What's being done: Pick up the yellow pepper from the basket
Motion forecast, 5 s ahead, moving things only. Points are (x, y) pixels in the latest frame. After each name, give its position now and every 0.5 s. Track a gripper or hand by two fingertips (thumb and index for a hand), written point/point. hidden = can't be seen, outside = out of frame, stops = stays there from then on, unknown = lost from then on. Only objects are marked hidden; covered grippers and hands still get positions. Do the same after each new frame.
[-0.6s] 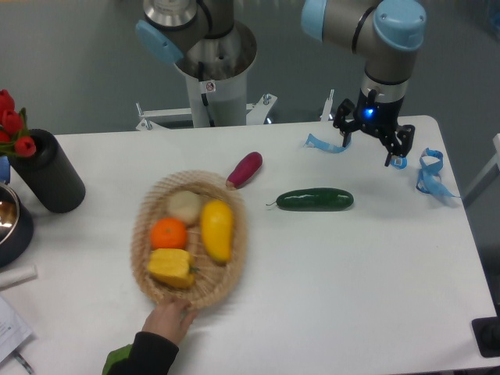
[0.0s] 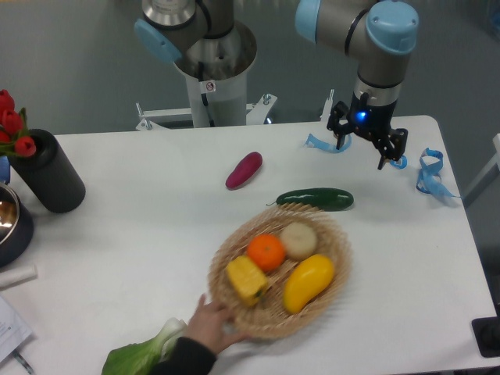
wicker basket: (280, 271) (284, 253) (287, 243) stops
yellow pepper: (247, 279) (251, 260) (254, 250) stops
orange: (266, 252) (271, 234) (274, 224) (274, 224) (274, 224) (274, 224) (274, 224) (274, 224) hidden hidden hidden
yellow mango: (309, 282) (312, 266) (313, 257) stops
round beige potato: (298, 240) (304, 225) (307, 216) stops
green cucumber: (314, 199) (315, 193) stops
bok choy: (143, 354) (150, 354) (165, 327) (178, 302) (181, 298) stops
human hand: (247, 335)/(232, 312) (191, 359)/(174, 322) (168, 330)/(147, 308) outside outside outside outside outside outside outside outside
gripper: (379, 166)/(341, 148) (369, 173)/(330, 155) (343, 185)/(301, 171) (305, 199)/(264, 184) (280, 224)/(238, 214) (281, 245)/(238, 253) (284, 242)/(243, 254) (283, 241)/(244, 253) (280, 244)/(241, 257) stops

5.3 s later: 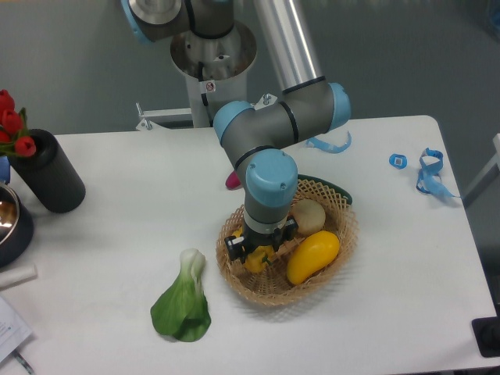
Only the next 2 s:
yellow pepper: (255, 249) (260, 254) (303, 259) (350, 241) (389, 216)
gripper: (274, 247)/(242, 259) (268, 255)/(257, 259) (313, 259)/(304, 263) (361, 238)/(352, 240) (396, 219)/(386, 218)

